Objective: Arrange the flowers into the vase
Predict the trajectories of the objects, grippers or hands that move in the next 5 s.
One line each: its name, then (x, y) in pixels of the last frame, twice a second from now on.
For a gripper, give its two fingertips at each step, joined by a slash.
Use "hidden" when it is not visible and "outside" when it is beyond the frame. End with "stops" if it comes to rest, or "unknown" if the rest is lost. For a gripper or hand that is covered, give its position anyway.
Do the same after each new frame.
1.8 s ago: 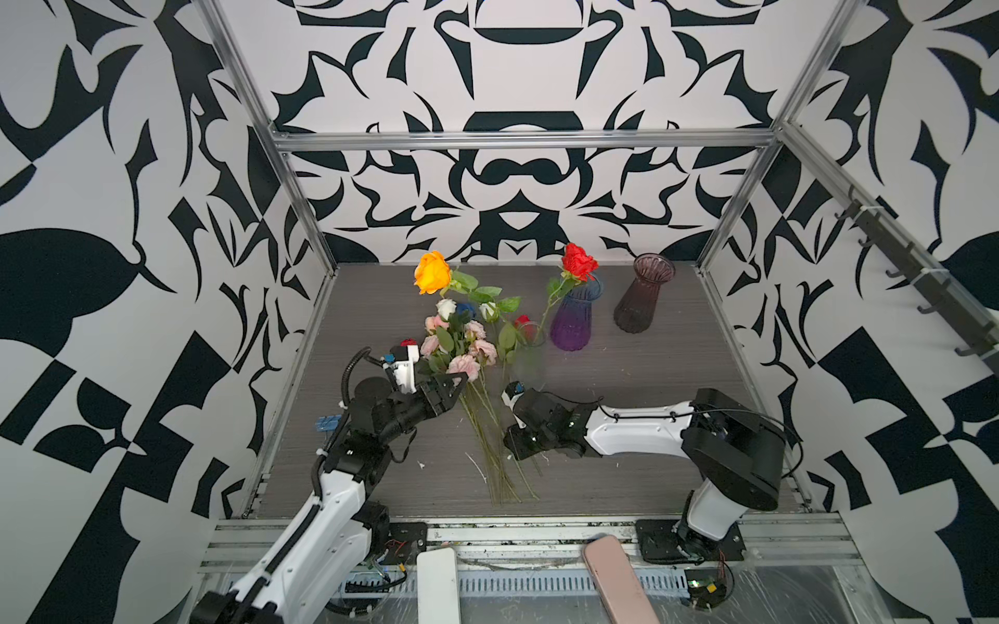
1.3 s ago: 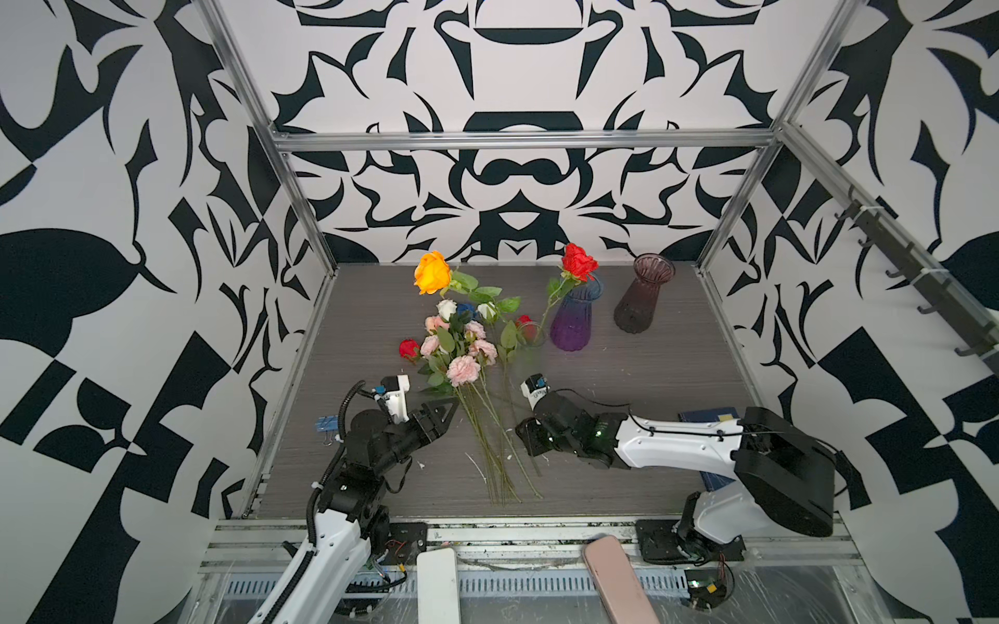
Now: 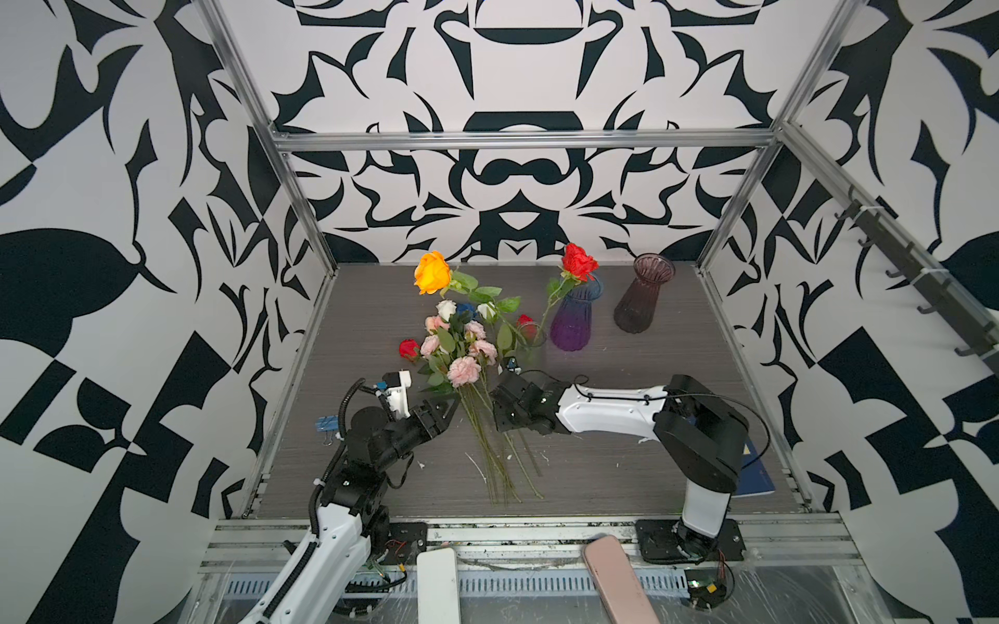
crimson rose with long leafy stem: (507, 374) (483, 372) (470, 393) (471, 414) (471, 416) (464, 420) (450, 410) (470, 293) (535, 201) (555, 216) (548, 226)
robot's left gripper: (447, 404)/(460, 397) (447, 403)/(460, 397) (453, 407)/(458, 401) (460, 412)/(462, 406) (461, 411)/(462, 407) (460, 411)/(461, 407) (457, 406)/(457, 405) (435, 277)/(436, 279) (556, 218)/(558, 220) (554, 235)/(555, 236) (551, 232)/(553, 233)
robot's right gripper: (500, 410)/(508, 409) (497, 401)/(498, 400) (478, 426)/(479, 425) (480, 450)/(481, 449) (484, 446)/(485, 445) (472, 454)/(474, 453) (494, 432)/(517, 419) (611, 423)/(629, 423) (628, 426)/(648, 429) (640, 427)/(659, 432) (640, 428)/(659, 433)

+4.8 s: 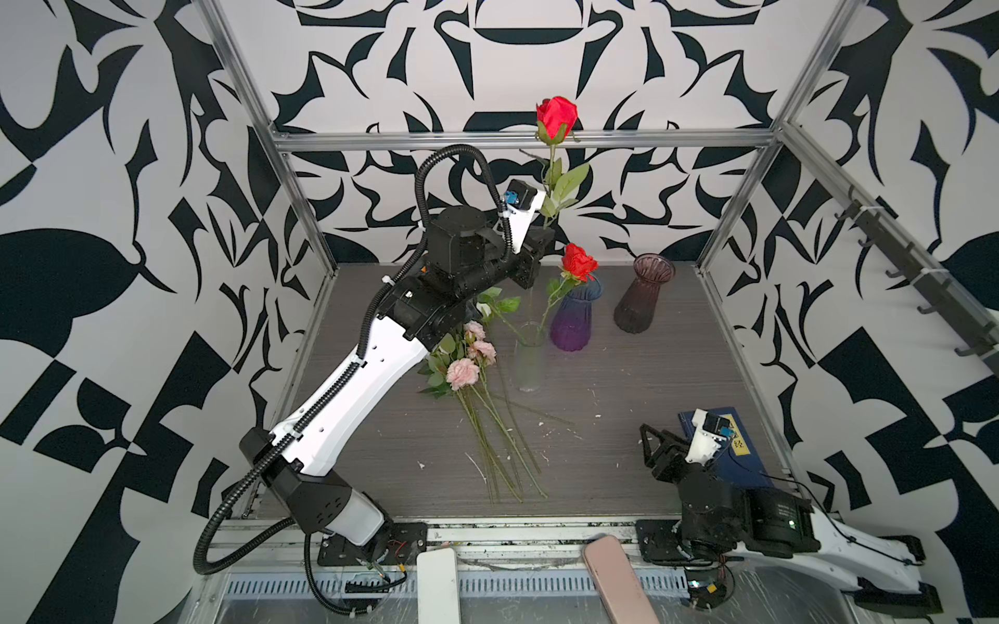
crimson rose with long leafy stem: (549, 214) (545, 249) (538, 277) stops
robot's left gripper: (552, 232)/(553, 233) (554, 237)/(556, 238) (520, 242)/(551, 250) (517, 237)/(543, 245) (492, 322)/(505, 352) (467, 404)/(482, 416) (465, 422)/(483, 426) (457, 417)/(476, 417) stops
robot's right gripper: (641, 427)/(660, 432) (640, 428)/(659, 433) (641, 428)/(660, 433) (640, 428)/(659, 434) (618, 430)/(641, 432) (571, 418)/(593, 421) (519, 413)/(535, 414) (503, 436)/(518, 430) (512, 436)/(522, 432) stops

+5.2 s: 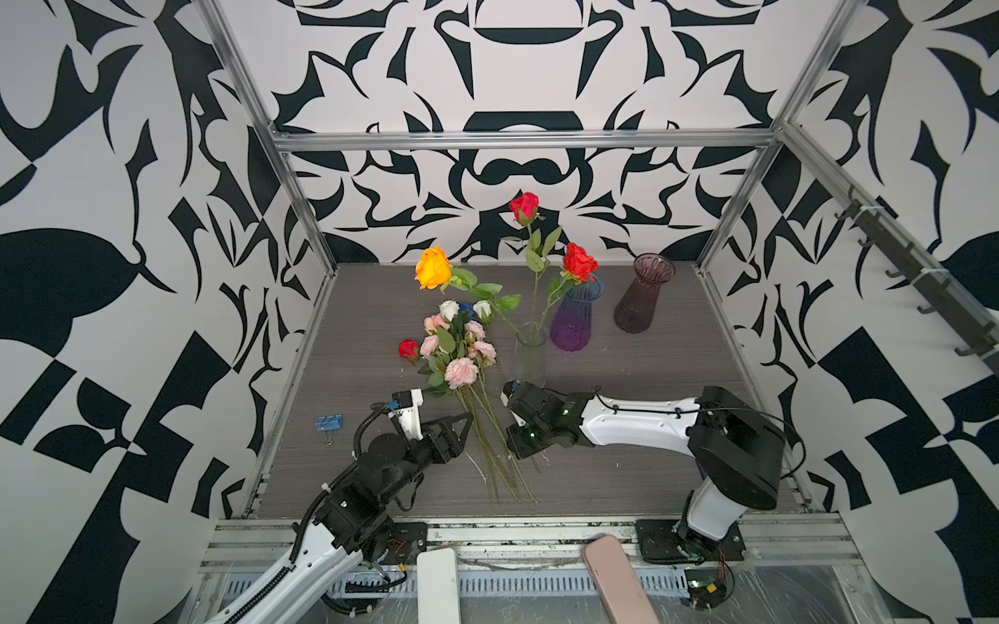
crimson rose with long leafy stem: (535, 281) (535, 281) (535, 281) (535, 281) (535, 281) (536, 280) (540, 275) (528, 256) (510, 228) (484, 216) (464, 215)
clear glass vase: (529, 357) (529, 357) (529, 357) (529, 357) (529, 357) (530, 357) (534, 351) (525, 331) (509, 296) (480, 280) (460, 280)
yellow rose: (481, 301) (481, 301) (481, 301) (481, 301) (481, 301) (482, 300) (488, 294) (480, 276) (466, 240) (435, 233) (409, 235)
scarlet open rose: (556, 301) (556, 301) (556, 301) (556, 301) (556, 301) (557, 301) (560, 295) (549, 276) (526, 243) (495, 231) (476, 231)
bunch of pink and mixed flowers: (465, 382) (464, 384) (464, 384) (464, 384) (464, 384) (464, 384) (464, 384) (464, 384) (464, 384) (456, 387) (446, 391)
robot's left gripper: (452, 419)/(472, 416) (452, 419)/(472, 416) (456, 417)/(479, 415) (497, 362)/(527, 387) (517, 332)/(543, 357) (523, 330)/(546, 351) (529, 326)/(549, 344) (518, 304)/(538, 320) (503, 264)/(522, 278) (471, 258)/(492, 269) (428, 262)/(451, 269)
robot's right gripper: (508, 446)/(517, 441) (508, 447)/(509, 446) (533, 437)/(551, 430) (569, 424)/(592, 425) (571, 417)/(599, 420) (572, 417)/(599, 419) (569, 420)/(596, 422) (567, 422)/(594, 424) (561, 422)/(588, 424) stops

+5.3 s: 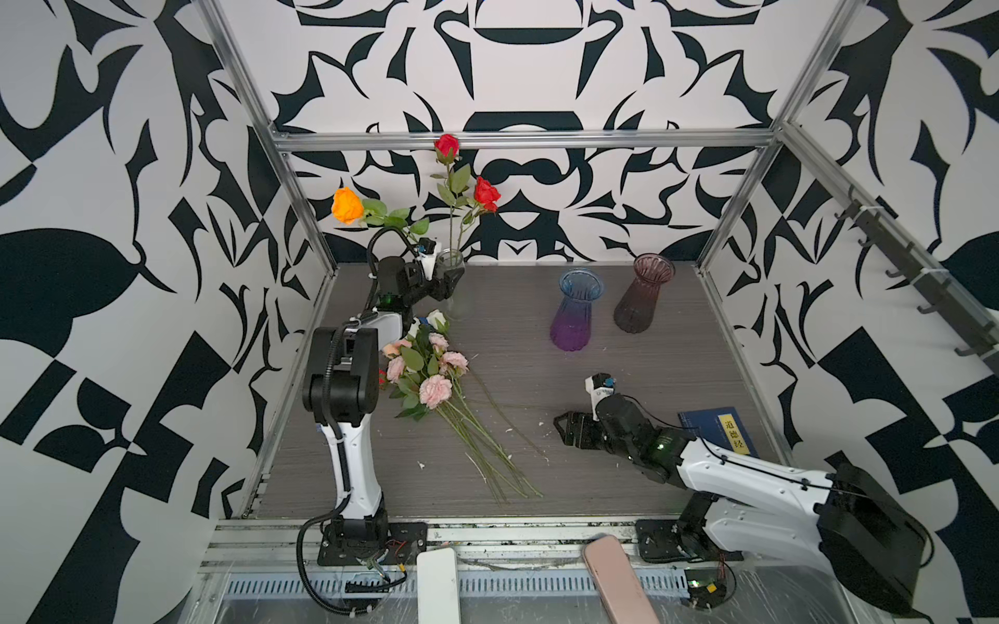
blue-purple glass vase: (574, 312) (574, 312) (574, 312) (574, 312) (574, 312) (574, 312) (574, 312) (574, 313) (574, 313) (572, 318) (559, 340)
robot's left gripper: (442, 257)/(461, 267) (431, 250)/(449, 261) (435, 251)/(453, 264) (436, 251)/(459, 266) (429, 256)/(457, 274) (431, 284)/(468, 304) (472, 392)/(503, 405) stops
robot's right gripper: (556, 420)/(582, 422) (554, 421)/(581, 423) (552, 420)/(579, 422) (552, 418)/(579, 420) (552, 418)/(579, 420) (553, 417)/(580, 419) (570, 401)/(597, 408) (600, 283)/(622, 294) (585, 283)/(605, 290) (590, 295)/(593, 296) (592, 332)/(595, 334)

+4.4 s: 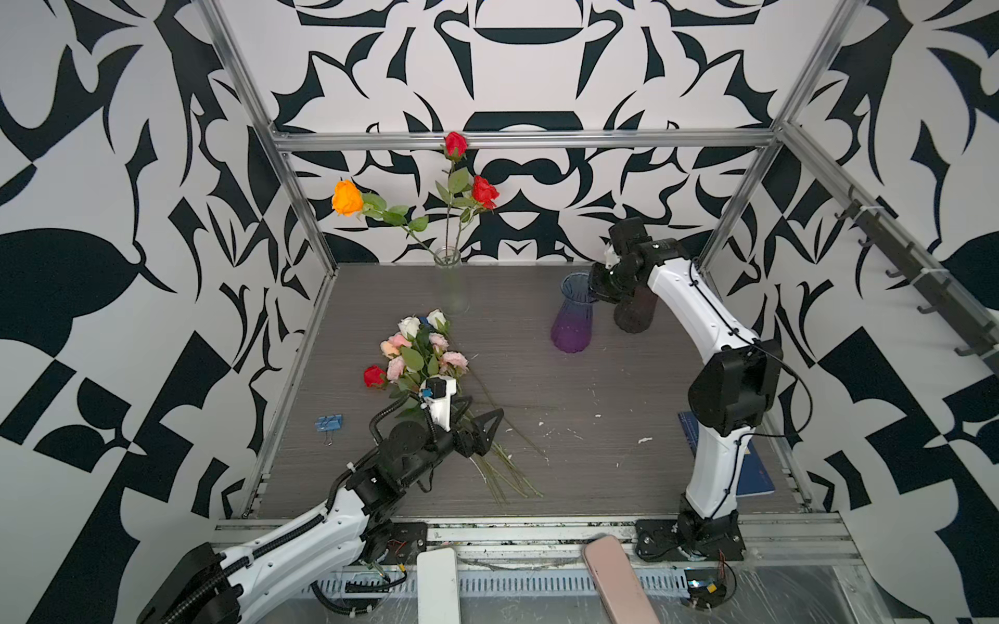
blue-purple glass vase: (574, 314) (562, 336) (549, 358) (539, 377) (539, 384) (539, 390) (541, 390) (545, 385) stops
robot's left gripper: (473, 398)/(502, 411) (473, 399)/(503, 412) (473, 400)/(503, 412) (473, 400)/(503, 412) (473, 400)/(502, 411) (473, 401)/(503, 412) (473, 400)/(503, 412) (472, 400)/(502, 411) (461, 395)/(493, 389) (475, 389)/(495, 380) (477, 387)/(490, 381)
robot's right gripper: (589, 292)/(594, 294) (597, 324)/(600, 325) (548, 374)/(552, 374) (554, 350)/(558, 351) (549, 351)/(552, 351) (544, 384)/(548, 385) (558, 367)/(561, 367) (555, 349)/(582, 354) (610, 403)/(631, 412) (611, 441)/(626, 453) (613, 436)/(628, 448)

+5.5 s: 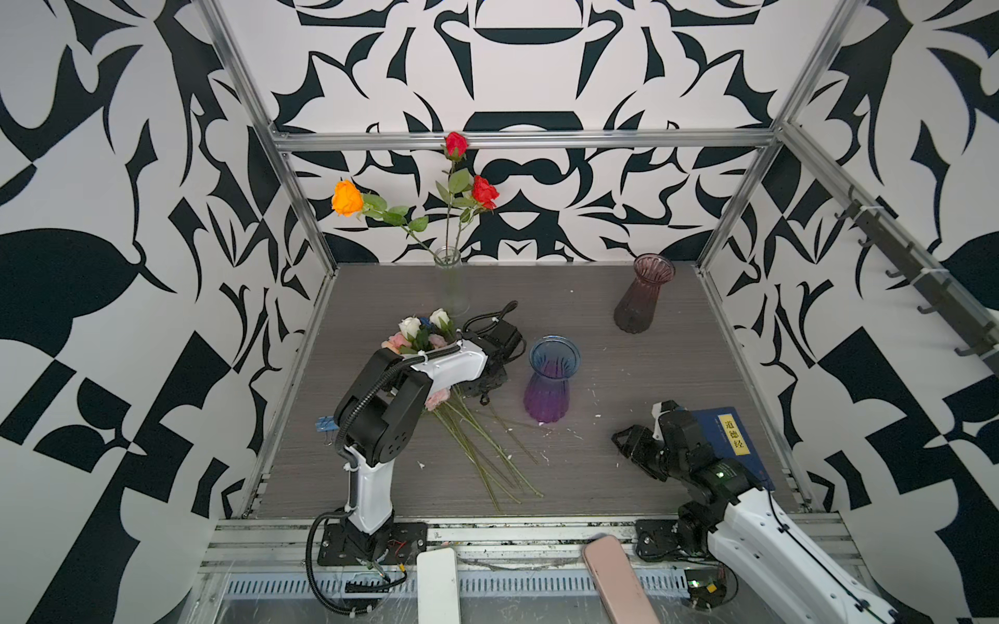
white rose with bare stem: (475, 379) (479, 376) (499, 343) (569, 282) (639, 295) (651, 309) (611, 340) stops
robot's left gripper: (476, 385)/(487, 381) (476, 385)/(478, 384) (496, 351)/(498, 350) (570, 313)/(572, 313) (622, 315)/(624, 317) (616, 327)/(617, 329) (561, 316)/(592, 340) (499, 328)/(544, 343) (445, 405)/(487, 399) (462, 419)/(487, 411) (466, 417)/(484, 408)

